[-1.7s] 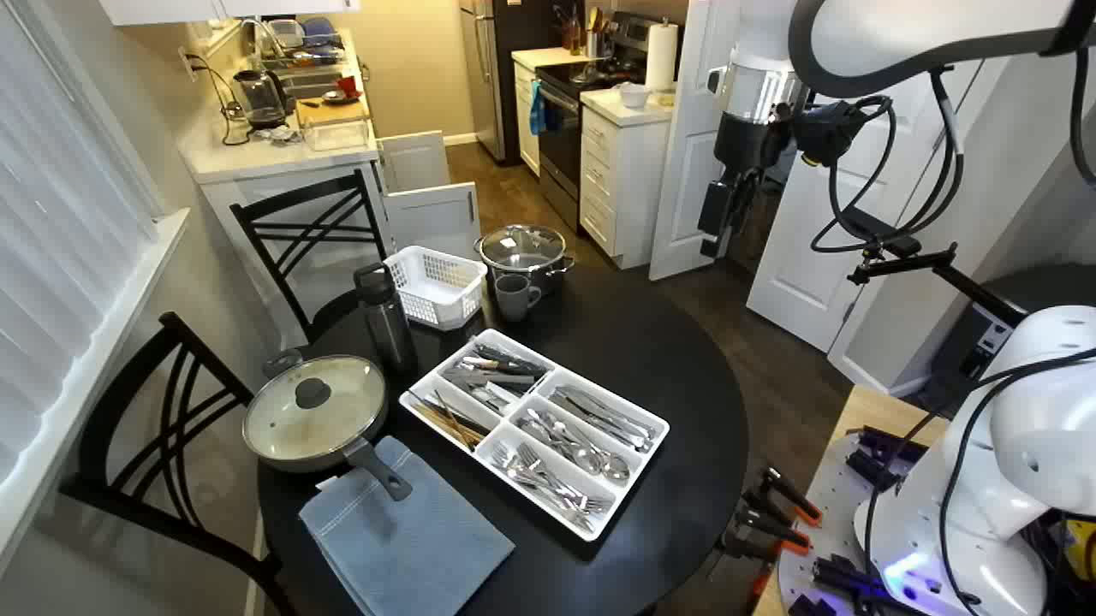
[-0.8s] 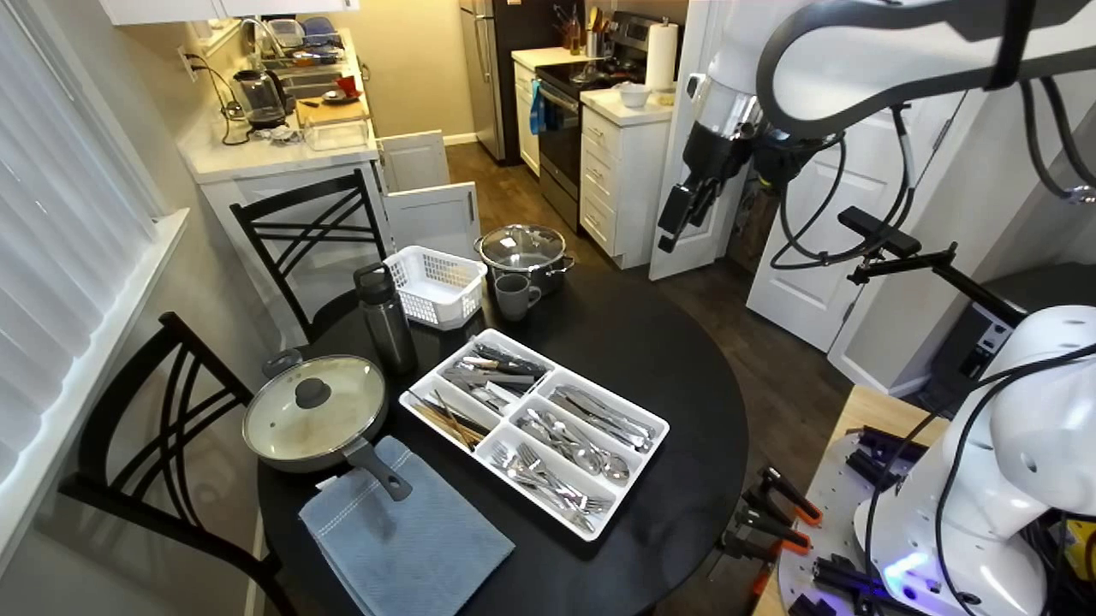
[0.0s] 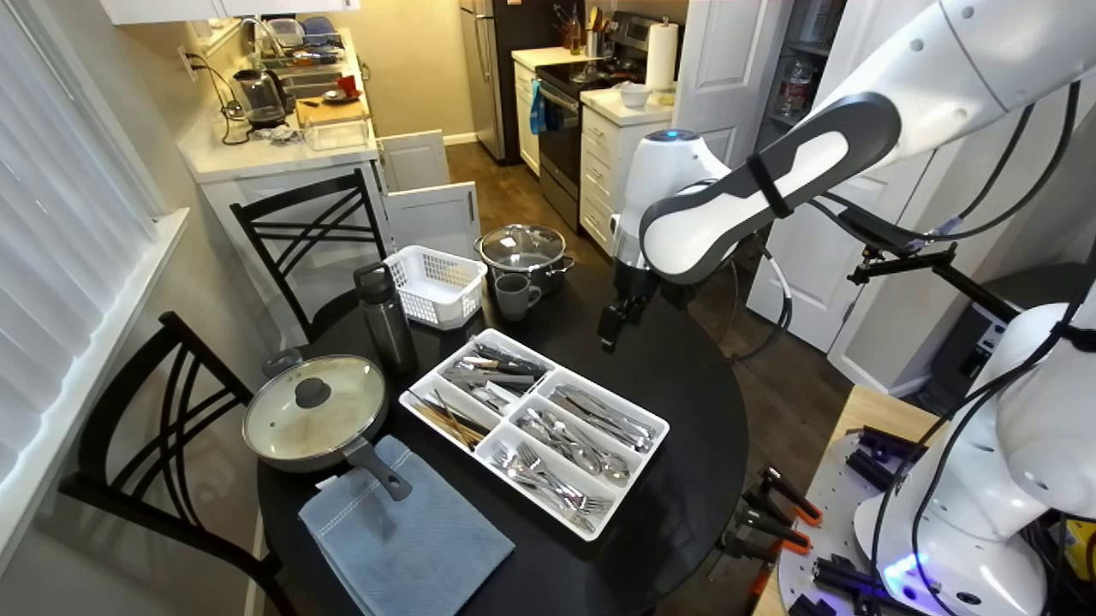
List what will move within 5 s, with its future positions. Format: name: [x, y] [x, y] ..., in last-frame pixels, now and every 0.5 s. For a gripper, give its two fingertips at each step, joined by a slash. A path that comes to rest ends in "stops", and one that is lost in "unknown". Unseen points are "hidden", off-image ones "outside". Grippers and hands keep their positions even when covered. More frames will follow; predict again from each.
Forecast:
gripper: [633, 325]/[609, 350] [626, 332]/[603, 358] [607, 361]/[585, 388] [568, 414]/[553, 448] [546, 437]/[539, 476] [534, 445]/[521, 484] [532, 451]/[517, 489] [526, 457]/[511, 494] [517, 454]/[504, 487] [541, 453]/[532, 484] [552, 433]/[551, 467]

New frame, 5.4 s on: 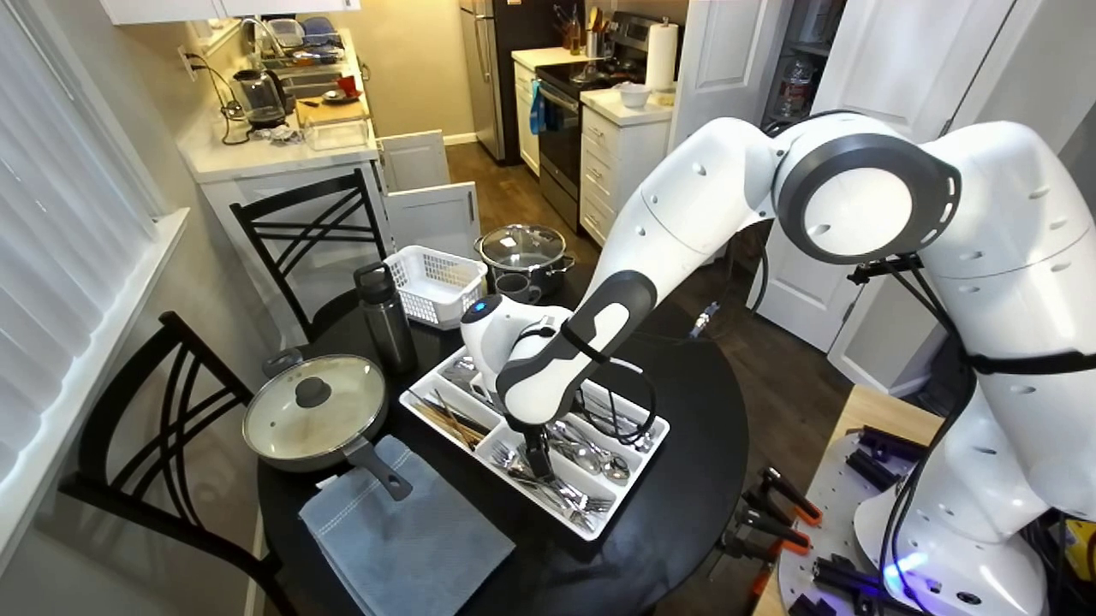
silver fork: [553, 486] [553, 486] [553, 486] [554, 485] [554, 483] [552, 479] [544, 465] [547, 449] [572, 398] [612, 360] [628, 350]
gripper: [546, 440]/[550, 476] [539, 445]/[544, 482] [537, 445]/[541, 483] [530, 453]/[534, 489] [530, 465]/[531, 483] [518, 467]/[518, 471] [512, 455]/[512, 456] [509, 436]/[508, 438] [537, 382]/[536, 383] [576, 341]/[575, 342] [620, 320]/[619, 322]

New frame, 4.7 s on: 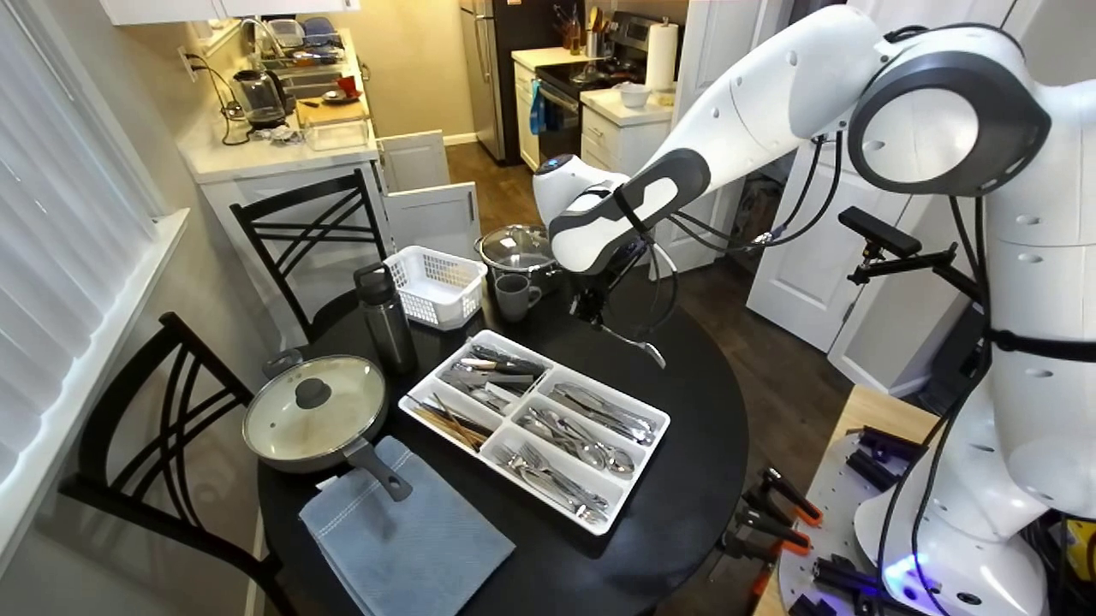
silver fork: [630, 344] [627, 355] [623, 364] stops
gripper: [599, 326]/[598, 328] [614, 327]/[613, 328] [601, 354]/[600, 355] [598, 350]/[592, 356] [589, 344]/[572, 362] [568, 362]/[546, 388] [551, 400]/[524, 424] [553, 415]/[519, 429] [560, 411]/[525, 423] stops

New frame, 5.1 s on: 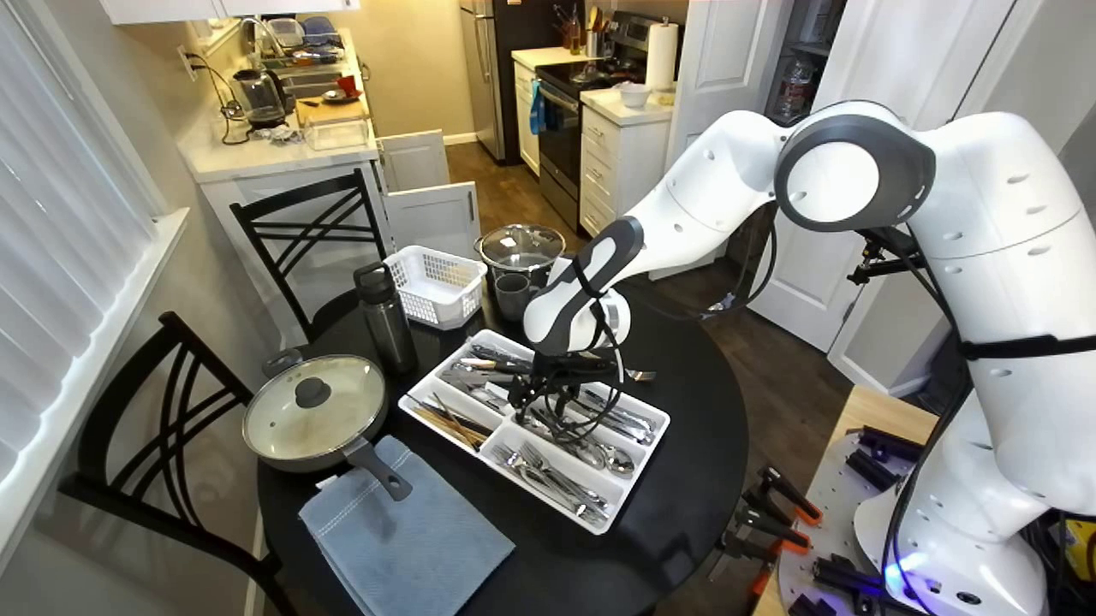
silver spoon: [567, 435] [567, 435] [567, 435] [567, 435] [567, 437] [558, 429] [550, 416] [544, 405] [541, 396] [538, 387] [554, 380]
gripper: [556, 415]/[521, 420] [546, 416]/[522, 418] [547, 419]/[532, 422] [563, 416]/[534, 429] [559, 427]/[547, 434] [544, 415]/[541, 417] [529, 393]/[526, 395] [542, 393]/[539, 395] [541, 389]/[538, 391] [525, 371]/[522, 373] [525, 366]/[522, 369]

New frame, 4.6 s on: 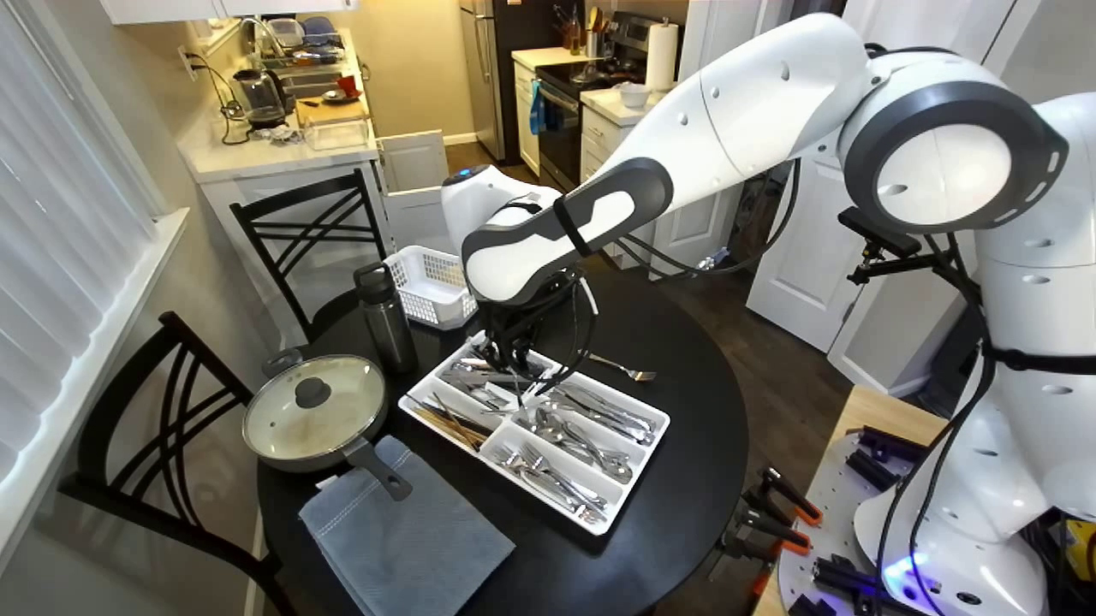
silver spoon: [538, 385] [558, 379] [578, 372] [600, 369] [623, 369] [646, 368] [636, 371] [612, 380] stops
gripper: [524, 369]/[521, 371] [528, 366]/[525, 368] [557, 357]/[554, 359] [615, 343]/[612, 346] [647, 334]/[644, 337] [655, 354]/[653, 356] [639, 354]/[637, 357] [615, 355]/[612, 357] [605, 359]/[594, 366] [591, 355]/[563, 371] [591, 379]/[563, 407]

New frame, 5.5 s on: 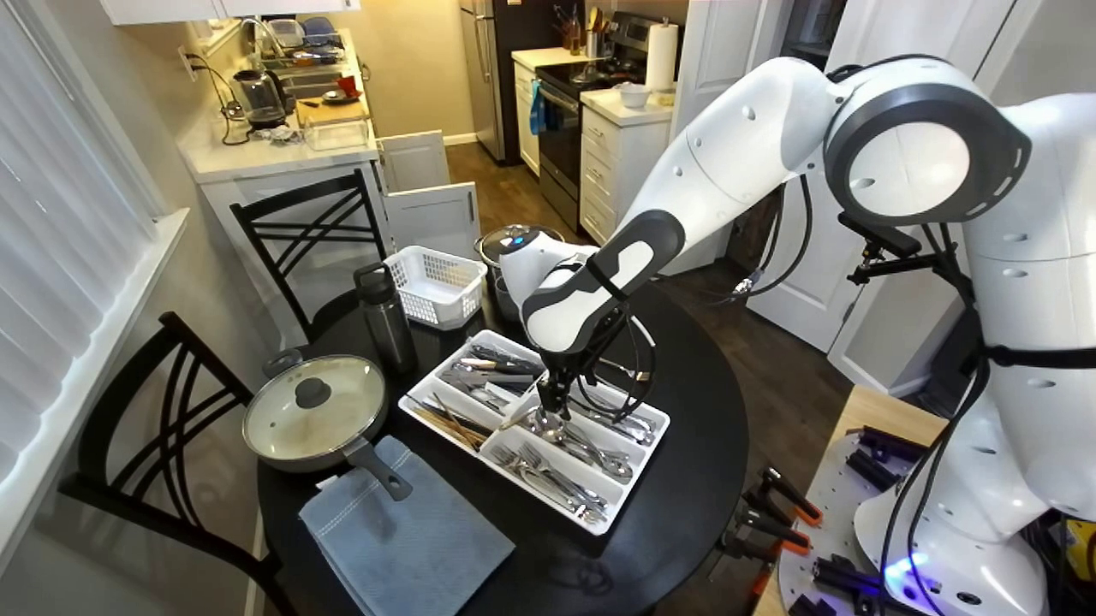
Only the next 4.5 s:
gripper: [592, 385]/[568, 415] [595, 388]/[571, 419] [599, 391]/[577, 421] [603, 395]/[583, 424] [610, 396]/[586, 420] [616, 394]/[588, 414] [617, 400]/[595, 413] [616, 415]/[606, 422] stops

